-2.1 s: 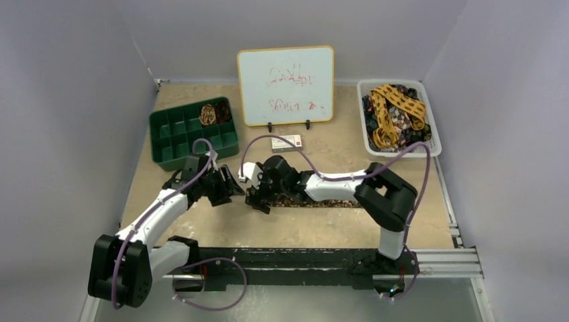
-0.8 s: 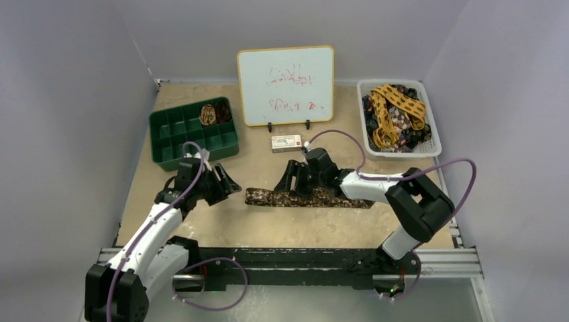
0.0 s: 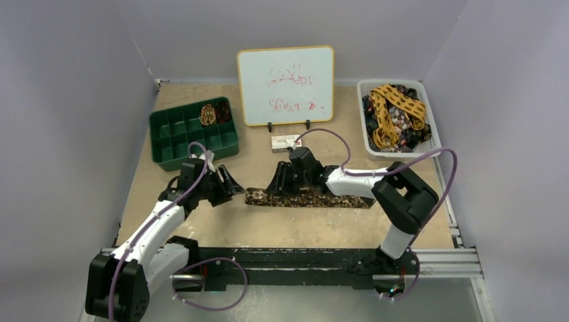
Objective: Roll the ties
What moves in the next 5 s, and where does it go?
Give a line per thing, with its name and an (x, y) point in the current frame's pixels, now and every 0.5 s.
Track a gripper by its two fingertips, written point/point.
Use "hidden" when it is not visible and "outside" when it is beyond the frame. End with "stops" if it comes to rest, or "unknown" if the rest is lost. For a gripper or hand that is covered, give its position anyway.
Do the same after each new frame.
robot's right gripper: (267, 191)/(274, 193) (266, 195)/(272, 196) (265, 193)/(272, 195) (268, 197)/(270, 198) (265, 196)/(275, 198) (261, 199)/(272, 185) (261, 207)/(266, 186) (263, 206)/(264, 190) (267, 208)/(267, 192) (263, 184)/(280, 173) (268, 198)/(279, 200)

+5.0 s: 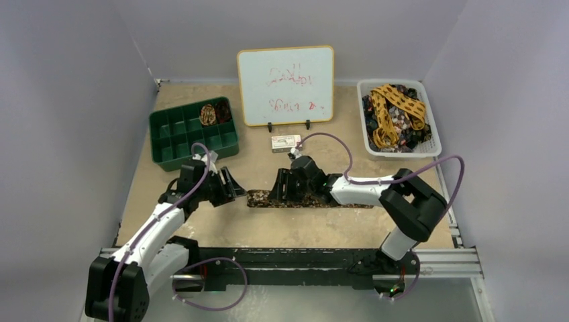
dark floral patterned tie: (309, 198) (309, 198) (309, 198) (309, 198) (309, 199) (309, 200) (305, 198) (297, 197) stops
robot's left gripper: (235, 197)/(246, 192) (239, 198)/(249, 193) (244, 198)/(253, 194) (248, 203)/(255, 196) (251, 201)/(257, 195) (251, 202)/(256, 199) (252, 195)/(255, 194) (240, 192)/(244, 192) (243, 192)/(247, 192) (257, 193)/(262, 194) (266, 196)/(276, 198)
robot's right gripper: (268, 197)/(279, 199) (267, 195)/(274, 197) (271, 196)/(275, 197) (271, 196)/(273, 197) (270, 198)/(272, 198) (269, 200)/(271, 201) (268, 195)/(278, 196) (283, 181)/(299, 182) (293, 184)/(311, 186) (300, 187)/(319, 192) (297, 186)/(316, 191)

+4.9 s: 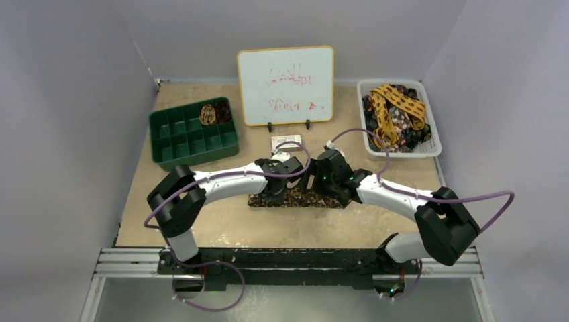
robot's left gripper: (266, 196)/(274, 197) (263, 187)/(279, 189) (228, 189)/(243, 185) (234, 194)/(247, 188) (235, 195)/(248, 189) (236, 198)/(247, 191) (239, 198)/(248, 192) (242, 200)/(250, 194) stops
robot's right gripper: (298, 185)/(317, 191) (287, 185)/(304, 190) (267, 194)/(279, 197) (269, 189)/(284, 192) (263, 195)/(273, 197) (261, 200)/(265, 202) (262, 201)/(265, 203) (261, 201)/(264, 203) (260, 200)/(264, 203) (256, 189)/(268, 191) (261, 194)/(271, 196)

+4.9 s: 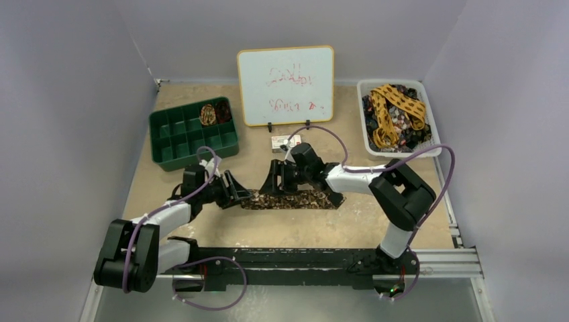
dark floral patterned tie: (292, 199) (292, 199) (290, 200) (289, 200) (288, 200) (286, 198) (277, 196) (271, 196) (271, 196) (274, 195) (276, 195)
robot's left gripper: (244, 199)/(252, 194) (244, 201)/(252, 195) (247, 200)/(254, 195) (246, 203)/(253, 198) (248, 204)/(252, 199) (246, 198)/(248, 195) (240, 193)/(243, 192) (231, 191)/(236, 191) (237, 191)/(242, 192) (248, 192)/(259, 194) (258, 185)/(277, 185)
robot's right gripper: (260, 192)/(272, 194) (263, 196)/(268, 197) (263, 200)/(266, 201) (263, 200)/(266, 201) (263, 200)/(266, 201) (260, 192)/(268, 194) (271, 192)/(280, 193) (277, 187)/(287, 187) (289, 186)/(300, 188) (292, 185)/(305, 189) (286, 185)/(303, 189)

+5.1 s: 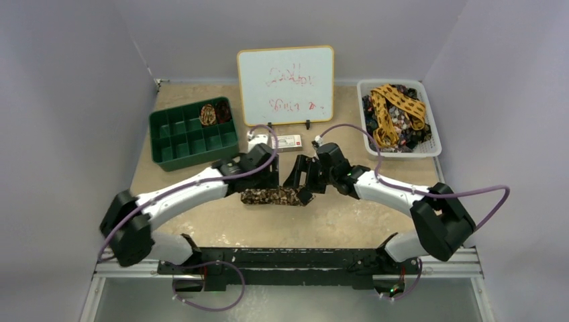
dark floral patterned tie: (276, 195) (276, 194) (276, 194) (277, 194) (281, 207) stops
robot's left gripper: (257, 180)/(276, 180) (215, 191)/(232, 182) (215, 194)/(230, 184) (214, 195)/(229, 185) (220, 198)/(234, 188) (224, 199)/(238, 190) (225, 197)/(239, 188) (227, 198)/(240, 188) (231, 198)/(243, 188) stops
robot's right gripper: (284, 184)/(301, 188) (259, 192)/(269, 173) (249, 200)/(251, 177) (250, 203)/(251, 186) (256, 217)/(255, 203) (261, 203)/(269, 179) (284, 183)/(303, 182) (275, 192)/(289, 194) (276, 195)/(287, 197) (269, 200)/(278, 202) (266, 200)/(276, 202)

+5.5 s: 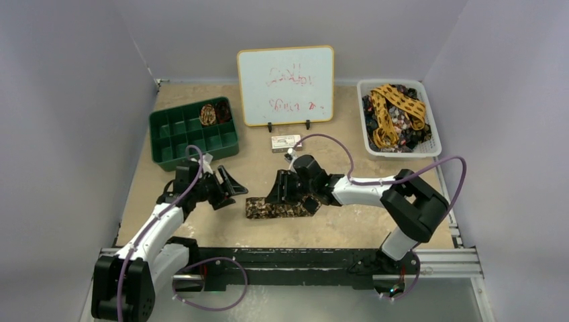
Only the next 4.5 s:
dark floral patterned tie: (281, 207) (281, 207) (281, 208) (281, 209) (279, 209) (274, 206) (264, 202) (259, 200) stops
robot's left gripper: (235, 199)/(247, 190) (238, 206)/(249, 197) (241, 212)/(250, 203) (246, 214)/(255, 205) (254, 212)/(260, 206) (250, 207)/(253, 204) (238, 196)/(244, 194) (231, 194)/(237, 194) (232, 193)/(238, 193) (242, 193)/(256, 195)
robot's right gripper: (266, 201)/(273, 202) (266, 204)/(274, 205) (269, 206)/(274, 207) (268, 207)/(273, 208) (267, 208)/(272, 209) (267, 207)/(275, 208) (280, 193)/(294, 194) (285, 193)/(300, 195) (292, 192)/(307, 194) (298, 190)/(316, 194)

